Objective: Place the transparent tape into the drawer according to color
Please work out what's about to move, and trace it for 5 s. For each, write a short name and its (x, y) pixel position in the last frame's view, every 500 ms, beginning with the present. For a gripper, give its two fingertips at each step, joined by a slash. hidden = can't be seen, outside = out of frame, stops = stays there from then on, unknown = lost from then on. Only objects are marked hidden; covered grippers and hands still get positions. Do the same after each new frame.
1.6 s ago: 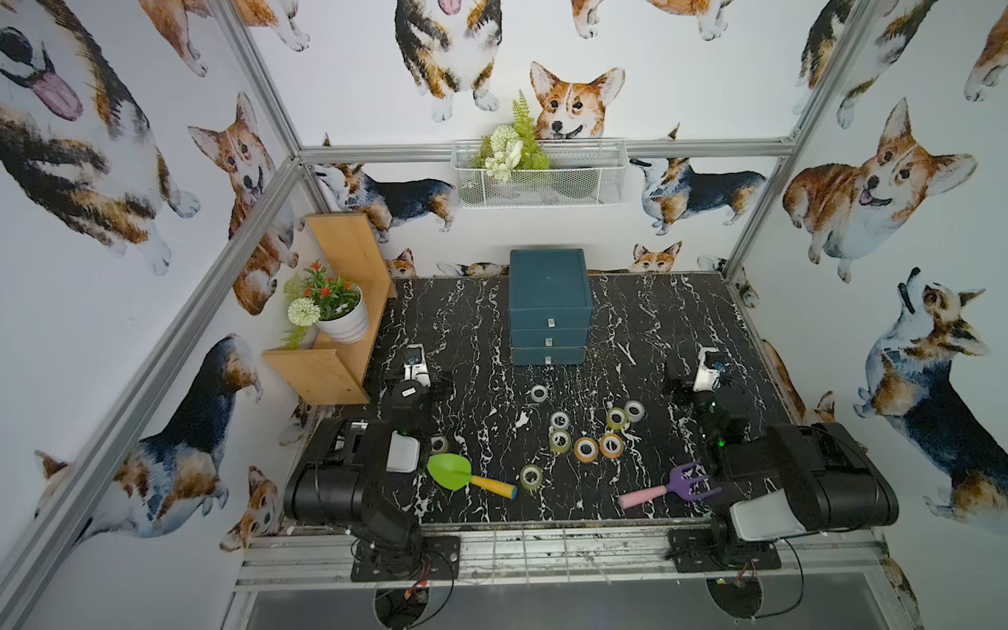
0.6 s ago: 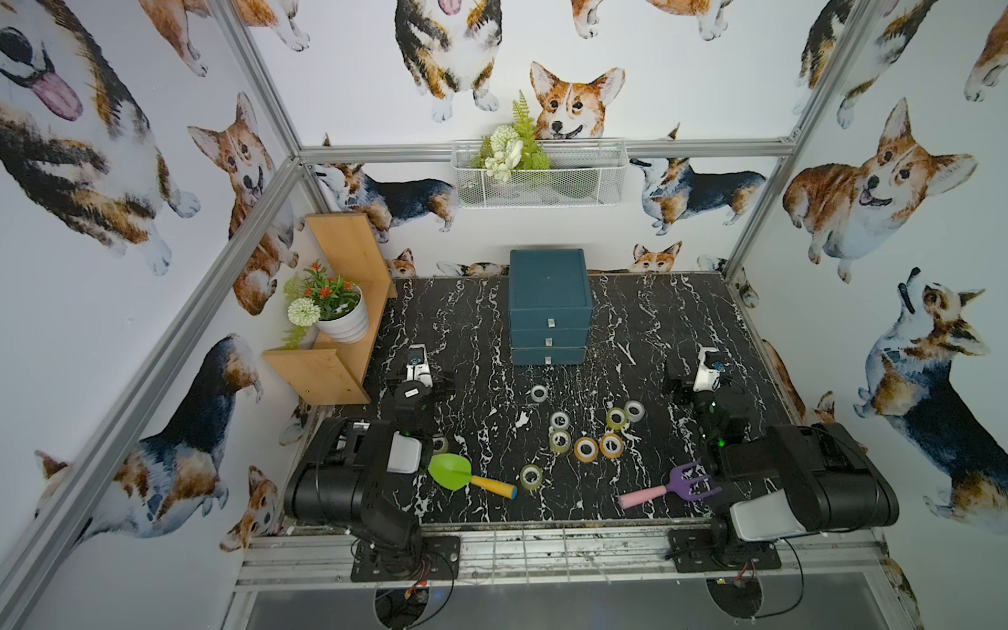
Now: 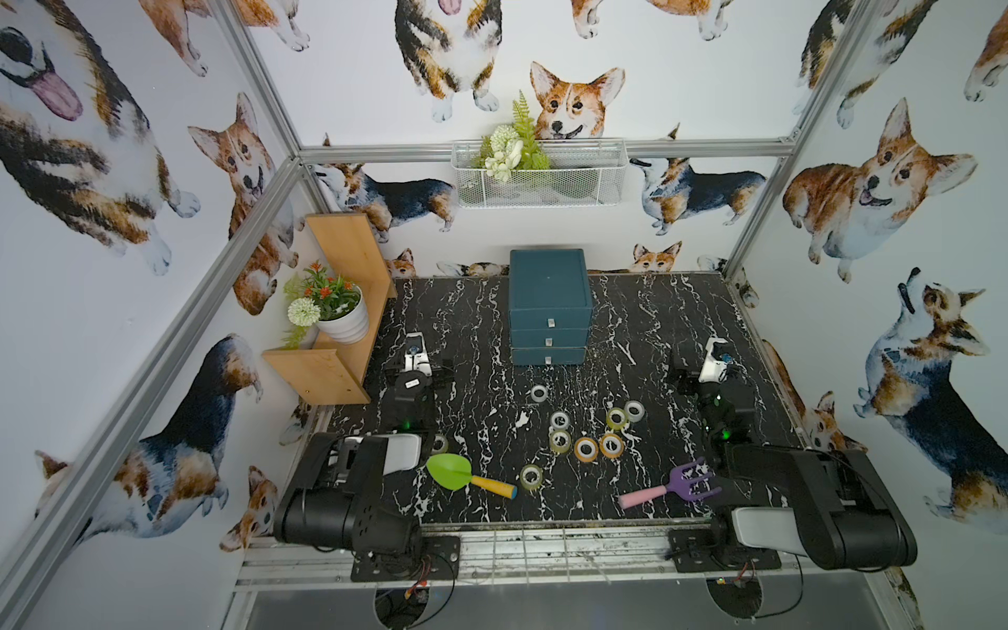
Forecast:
teal top drawer: (550, 304) (550, 304) (550, 304) (550, 304) (550, 304) (550, 304) (550, 304) (550, 304) (550, 305) (552, 313) (552, 324)
left gripper: (389, 362)/(449, 362) (395, 334)/(440, 345) (400, 306)/(432, 328) (458, 320)/(475, 342) (477, 327)/(485, 351) (480, 332)/(485, 358) stops
right gripper: (671, 364)/(732, 367) (669, 360)/(712, 351) (668, 356)/(691, 335) (598, 367)/(611, 351) (555, 357)/(565, 343) (549, 334)/(555, 322) (548, 328)/(552, 320) (549, 326)/(552, 320) (548, 328)/(552, 323) (550, 338)/(553, 333) (551, 350)/(554, 346)

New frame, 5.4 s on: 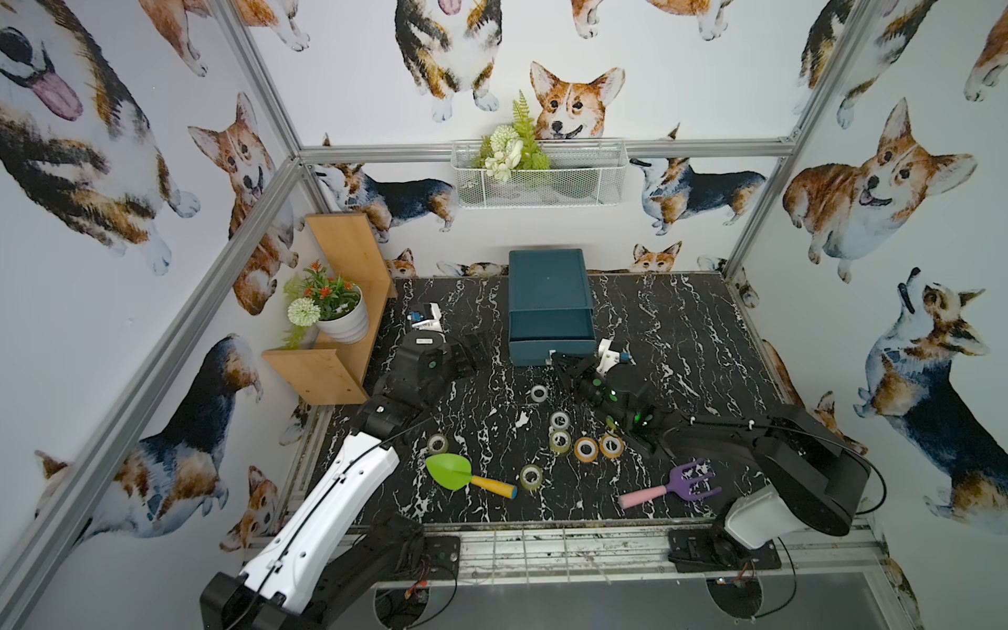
right gripper: (550, 358)/(553, 353) (554, 367)/(559, 358) (554, 370)/(561, 358) (574, 395)/(583, 377) (601, 406)/(615, 391) (621, 407)/(641, 398) (623, 411)/(641, 401) (626, 415)/(641, 404) (627, 417)/(641, 406) (631, 391)/(643, 380) (609, 333)/(616, 317)

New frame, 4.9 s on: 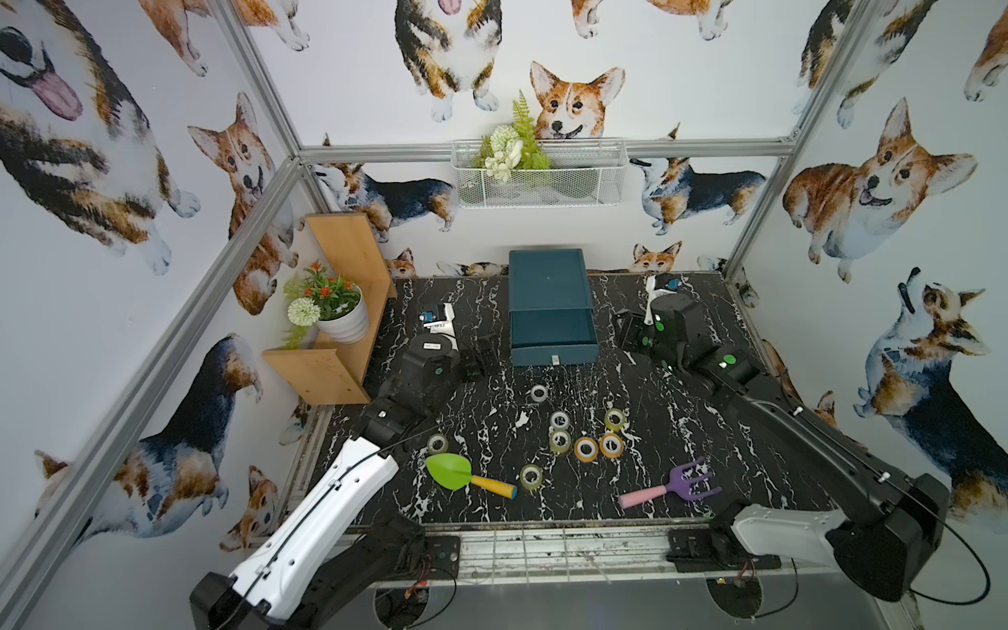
left gripper: (493, 343)/(496, 370) (490, 345)/(493, 372) (490, 345)/(493, 372) (495, 345)/(498, 372) (532, 387)/(527, 424) (520, 408)/(514, 441) (532, 408)/(525, 438) (544, 404)/(552, 427) (535, 392)/(559, 405) (535, 389)/(551, 400) (541, 386)/(555, 397)
right gripper: (614, 334)/(622, 318) (573, 324)/(578, 309) (565, 335)/(572, 321) (564, 340)/(572, 318) (603, 357)/(604, 326) (623, 371)/(622, 338) (623, 380)/(621, 347) (629, 378)/(626, 347) stops

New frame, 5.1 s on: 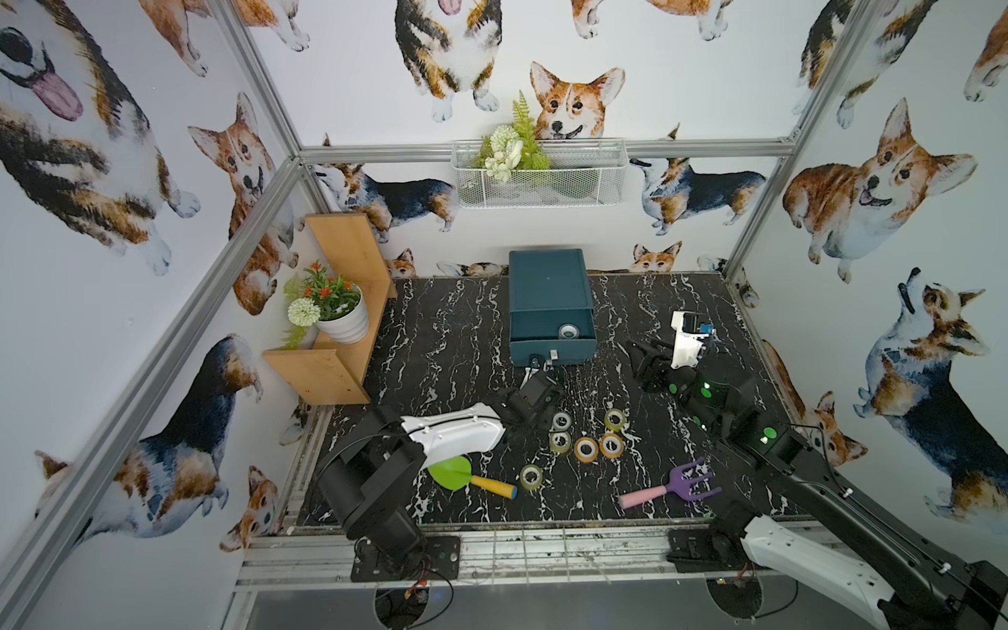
yellowish tape roll: (559, 441) (559, 441) (559, 441) (559, 441) (559, 441) (559, 441) (559, 441) (559, 441) (554, 444) (543, 451) (540, 452)
left gripper: (542, 386)/(556, 397) (546, 376)/(560, 387) (551, 347)/(565, 358) (545, 341)/(562, 351) (540, 335)/(558, 345) (544, 316)/(552, 339) (519, 348)/(517, 380) (499, 374)/(492, 407) stops
right gripper: (632, 375)/(628, 342) (627, 375)/(624, 341) (628, 373)/(625, 340) (628, 373)/(625, 340) (628, 373)/(625, 340) (624, 384)/(621, 351) (604, 422)/(603, 389) (578, 444)/(577, 414) (560, 445)/(559, 417) (554, 449)/(555, 421) (554, 436)/(554, 413)

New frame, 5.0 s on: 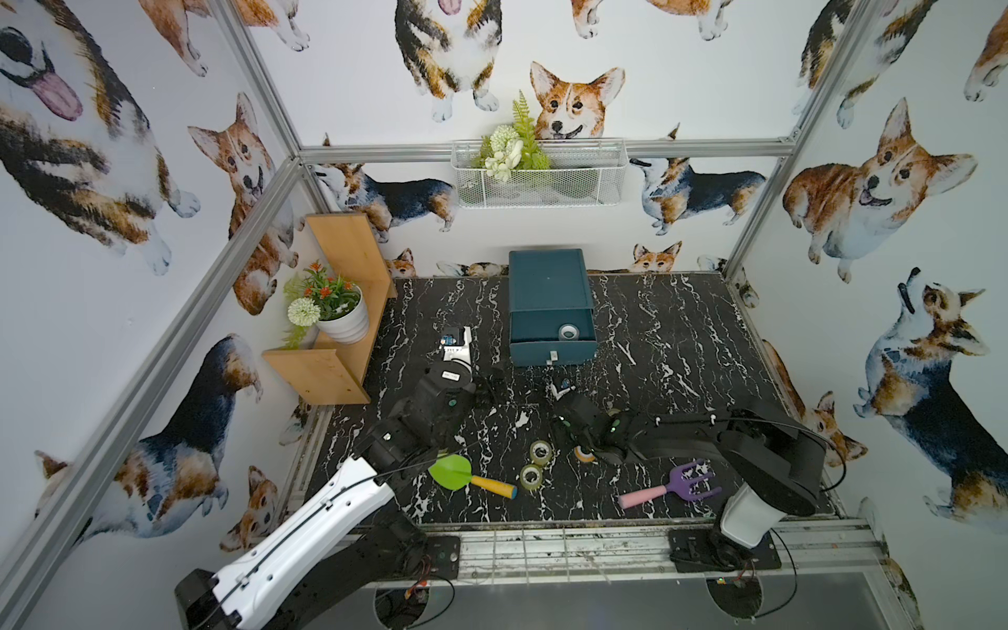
clear tape roll: hidden hidden hidden hidden (569, 407) (569, 367) (558, 333) hidden (548, 339) stops
left gripper: (502, 373)/(496, 406) (502, 373)/(496, 406) (502, 373)/(496, 406) (502, 373)/(496, 406) (502, 373)/(496, 406) (502, 373)/(496, 406) (502, 373)/(496, 406) (504, 373)/(497, 406) (503, 366)/(496, 399) (504, 363)/(499, 394) (508, 332)/(506, 359)
right gripper: (554, 436)/(554, 413) (554, 435)/(558, 413) (554, 432)/(561, 416) (558, 432)/(564, 416) (565, 417)/(571, 401) (566, 376)/(570, 360) (553, 343)/(556, 327) (542, 336)/(545, 319) (559, 360)/(558, 332) (553, 391)/(551, 362) (551, 398)/(550, 370)

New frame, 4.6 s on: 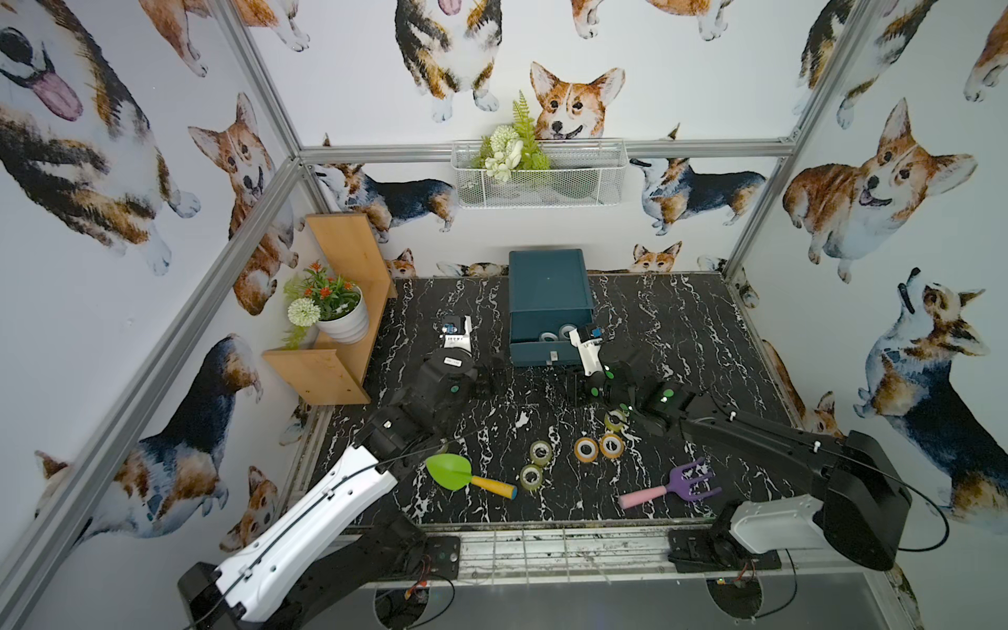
teal top drawer: (551, 331) (551, 331) (551, 331) (551, 330) (551, 326) (551, 311) stops
left gripper: (504, 362)/(499, 394) (509, 324)/(507, 350) (514, 286)/(515, 306) (515, 280)/(517, 299) stops
right gripper: (550, 397)/(548, 369) (552, 398)/(550, 371) (554, 400)/(552, 373) (551, 398)/(549, 372) (547, 378)/(547, 354) (541, 351)/(541, 334) (540, 343)/(540, 328) (537, 343)/(537, 328) (547, 364)/(547, 347) (548, 363)/(550, 348) (548, 355)/(552, 343)

